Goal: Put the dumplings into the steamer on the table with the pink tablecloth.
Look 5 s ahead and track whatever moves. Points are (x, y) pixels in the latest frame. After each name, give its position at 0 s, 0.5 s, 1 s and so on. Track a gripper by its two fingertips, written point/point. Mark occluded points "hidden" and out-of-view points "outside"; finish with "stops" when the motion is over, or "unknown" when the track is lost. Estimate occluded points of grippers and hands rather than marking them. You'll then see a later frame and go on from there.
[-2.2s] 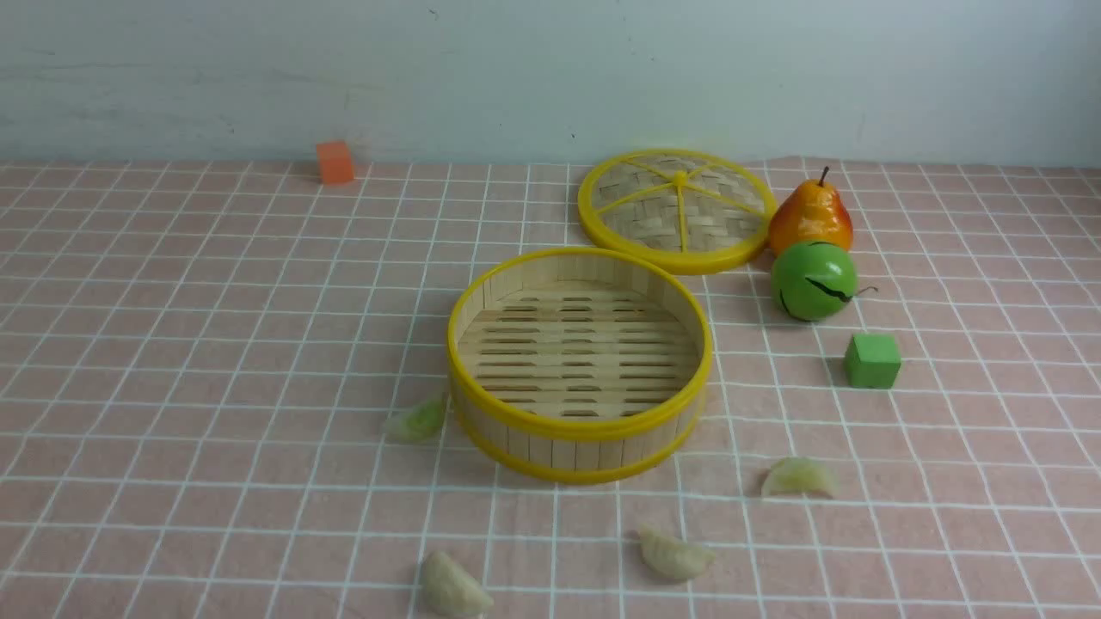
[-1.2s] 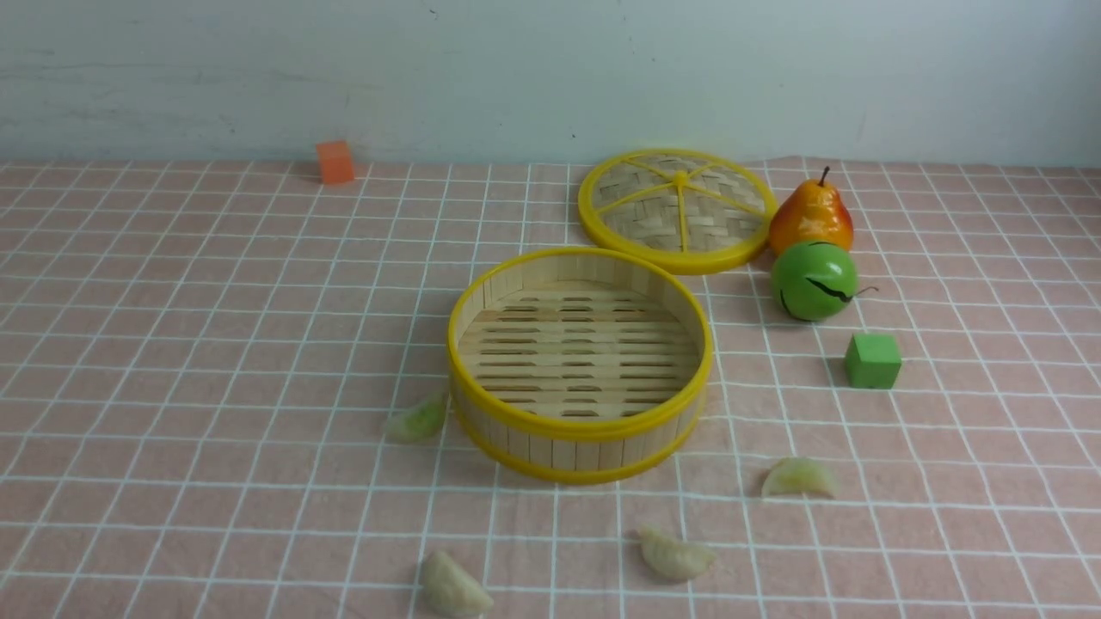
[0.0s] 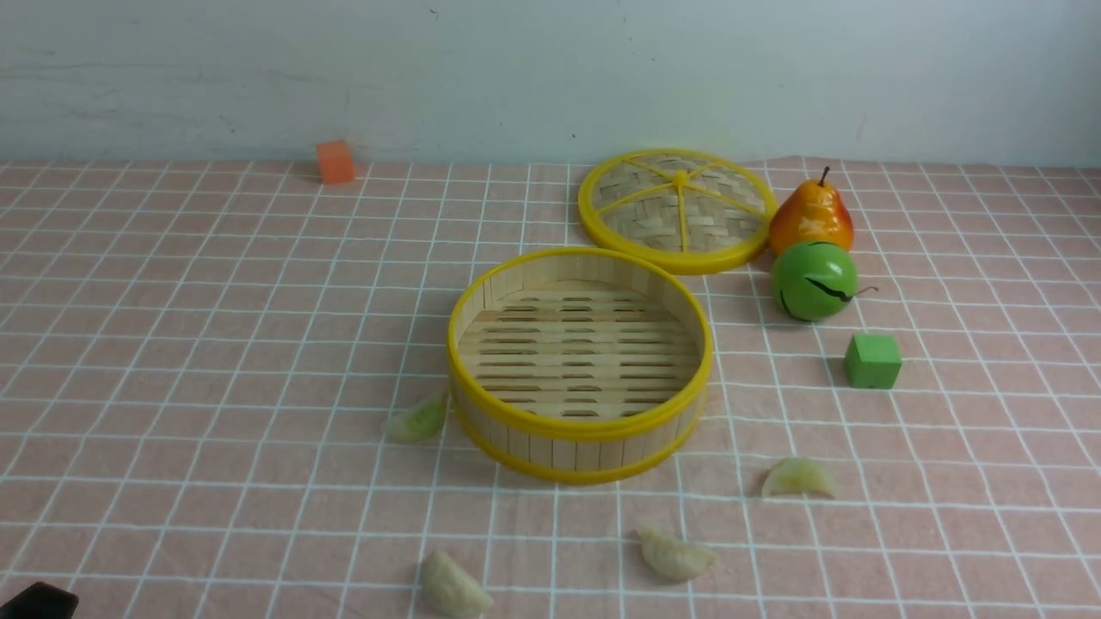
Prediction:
green dumpling: (420, 420) (420, 420) (420, 420) (420, 420) (420, 420) hidden (557, 292) (578, 324) (588, 358) stops
robot's left gripper: outside/(52, 610) (40, 598)/(40, 571) (97, 505)/(97, 505) (278, 467)/(278, 467) (370, 366)/(416, 402) (403, 415)/(422, 433) (502, 264)/(528, 276) (596, 353)/(620, 361) (529, 263)/(608, 288) (364, 424)/(453, 446) (398, 569)/(478, 564)

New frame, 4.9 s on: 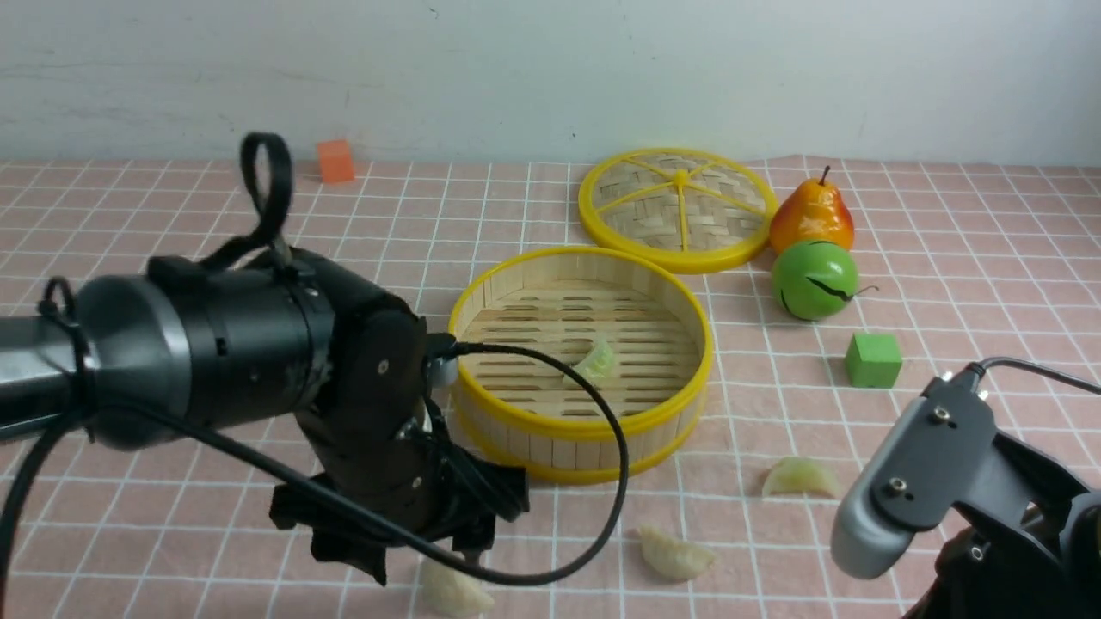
white dumpling: (452, 585) (439, 597) (479, 389) (517, 364) (510, 371) (495, 373) stops
white dumpling: (674, 555) (674, 555) (674, 555) (674, 555) (674, 555) (674, 555) (674, 555) (674, 555) hidden hidden (647, 346)
robot's left gripper: (389, 559)/(473, 554) (425, 586)/(466, 583) (467, 365)/(507, 373) (519, 323)/(550, 335) (464, 330)/(519, 343) (396, 101)/(443, 105) (259, 443)/(260, 443) outside outside outside outside
robot's right gripper: outside outside outside outside (872, 606)/(884, 592) (782, 496)/(803, 471) (670, 571)/(694, 498) (660, 553)/(668, 526) (597, 287)/(618, 274) (621, 358)/(671, 330) (757, 362)/(801, 324)

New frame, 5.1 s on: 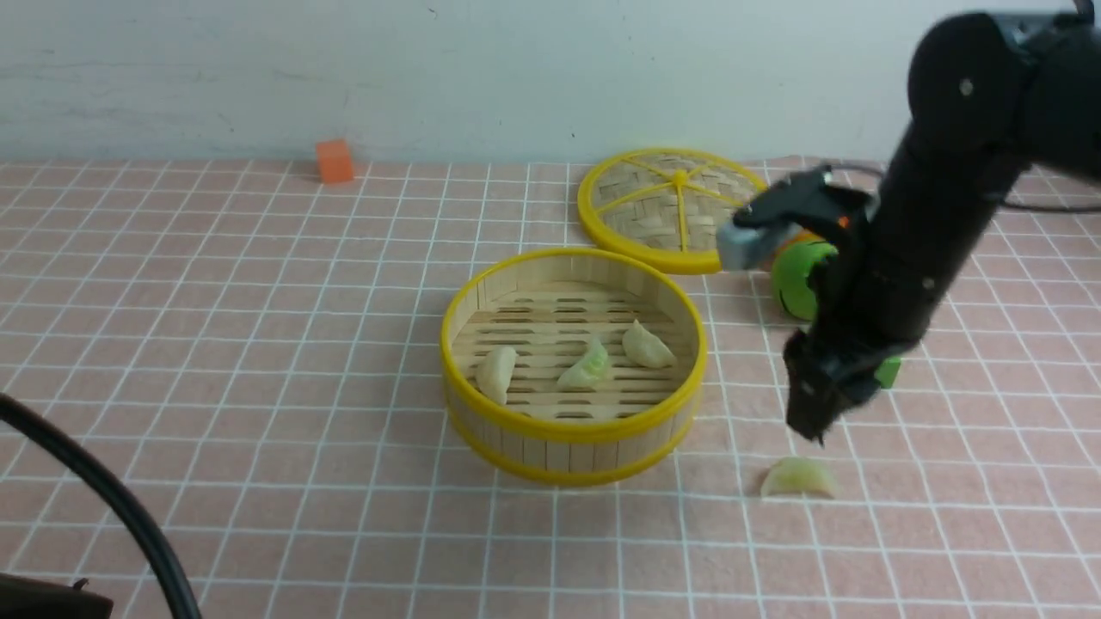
pale green dumpling: (798, 478) (799, 479) (733, 400) (614, 365) (572, 398) stops
robot's left gripper: outside (86, 615)/(87, 615) (96, 607)/(98, 608) (99, 599)/(102, 601) (13, 595)/(17, 596) outside outside stops
robot's right gripper: (796, 424)/(832, 385) (778, 485)/(803, 442) (745, 399)/(759, 378) (577, 371)/(595, 353) (566, 417)/(602, 372) (670, 292)/(671, 291) (842, 325)/(843, 324) (990, 352)/(992, 349) (978, 384)/(978, 383) outside outside

